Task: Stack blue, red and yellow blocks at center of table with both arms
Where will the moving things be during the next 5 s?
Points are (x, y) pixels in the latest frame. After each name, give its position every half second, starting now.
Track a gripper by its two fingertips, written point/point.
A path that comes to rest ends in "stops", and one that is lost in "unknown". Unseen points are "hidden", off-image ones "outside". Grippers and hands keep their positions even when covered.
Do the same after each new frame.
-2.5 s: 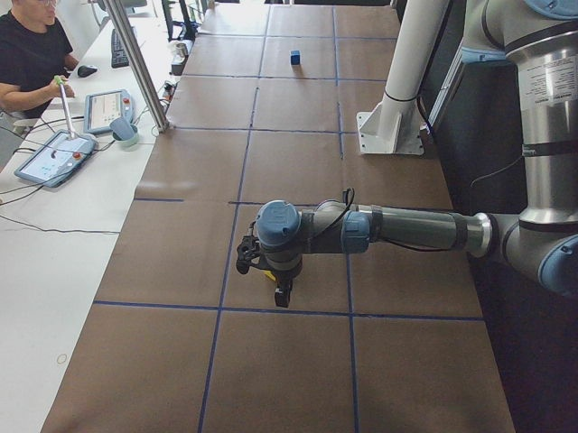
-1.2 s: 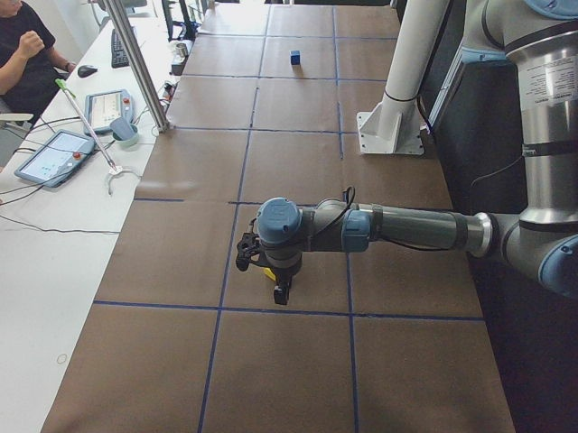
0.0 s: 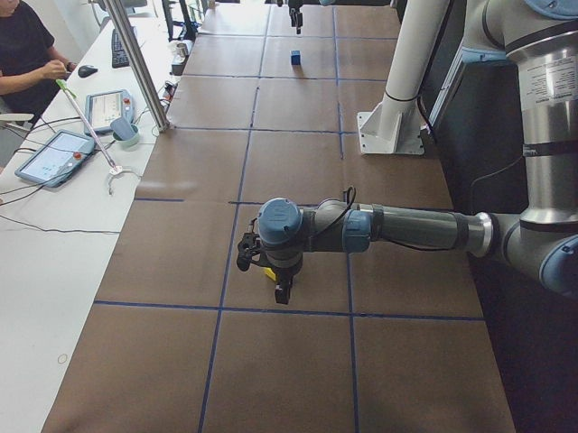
blue block: (295, 57) (295, 57) (295, 57) (295, 57) (295, 57) (295, 58) (293, 60) (294, 84) (290, 99) (287, 114) (286, 124)
robot's right gripper: (297, 31)/(293, 24) (295, 50)/(292, 41) (295, 54)/(292, 44) (296, 55)/(294, 45) (295, 59)/(293, 49) (294, 60)/(293, 52) (291, 63)/(290, 58) (290, 86)/(290, 81) (287, 113)/(288, 107) (284, 124)/(286, 117) (283, 128)/(285, 121)

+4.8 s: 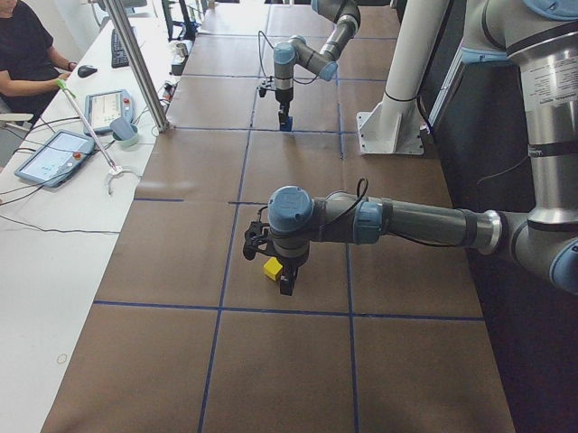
red block: hidden hidden hidden hidden hidden hidden (287, 226) (287, 226) (287, 226) (287, 226) (291, 192)
robot's left gripper: (290, 288)/(296, 257) (294, 288)/(300, 256) (294, 288)/(300, 256) (294, 288)/(301, 256) (294, 289)/(300, 257) (287, 259)/(293, 231) (286, 230)/(294, 208) (291, 230)/(296, 209) (288, 236)/(293, 216) (286, 234)/(291, 217) (286, 226)/(289, 215)
robot's right gripper: (283, 127)/(285, 120) (284, 128)/(285, 121) (285, 129)/(286, 122) (285, 131)/(286, 123) (281, 125)/(283, 114) (279, 90)/(281, 82) (283, 70)/(284, 64) stops

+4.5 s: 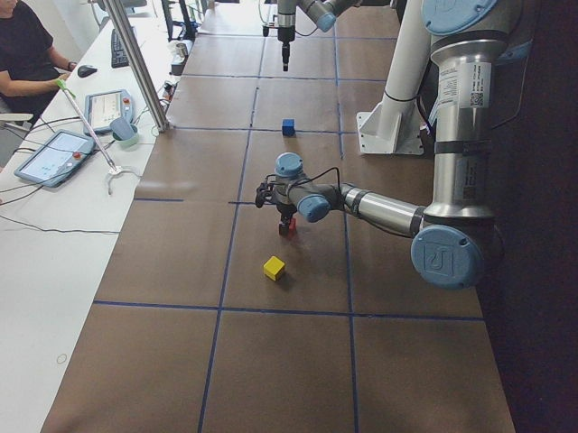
red block: (287, 226) (291, 192) (294, 157) (297, 122) (294, 119) (290, 117) stops
robot's left gripper: (286, 234)/(291, 217) (286, 226)/(289, 215) (283, 178)/(285, 168) (297, 126)/(297, 117) (292, 117)/(292, 109) (290, 119)/(290, 112) (289, 119)/(290, 112) (289, 120)/(290, 113) (290, 121)/(290, 112) (289, 119)/(290, 105) (282, 118)/(284, 103)
robot's right gripper: (285, 71)/(285, 63) (285, 71)/(285, 63) (283, 69)/(284, 62) (279, 61)/(280, 53) (278, 56)/(278, 48) stops

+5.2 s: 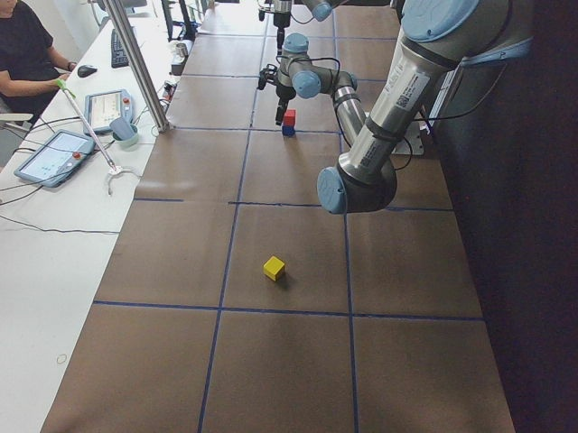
yellow block: (274, 268) (274, 268) (274, 268) (274, 268) (274, 268) (275, 268) (275, 267) (273, 263) (271, 259) (272, 235) (280, 172)
robot's left gripper: (279, 125)/(283, 110) (264, 173)/(275, 157) (257, 241)/(274, 223) (258, 270)/(276, 250) (258, 275)/(274, 255) (265, 269)/(280, 248) (270, 272)/(285, 251) (271, 273)/(285, 254) (273, 272)/(282, 259) (263, 244)/(270, 232) (271, 162)/(275, 151)

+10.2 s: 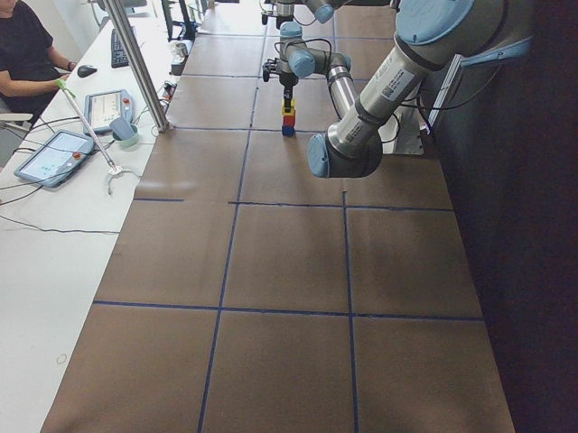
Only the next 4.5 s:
robot's left gripper: (288, 112)/(289, 104) (289, 112)/(289, 104) (291, 110)/(292, 96) (282, 110)/(285, 95) (271, 148)/(280, 131) (247, 224)/(262, 201) (252, 302)/(264, 271) (260, 318)/(269, 285) (262, 321)/(271, 288) (262, 314)/(269, 281)
robot's right gripper: (282, 59)/(282, 51) (282, 58)/(282, 51) (282, 59)/(282, 51) (280, 53)/(280, 46) (279, 31)/(278, 25) (285, 13)/(283, 6) (296, 6)/outside (302, 6)/outside stops

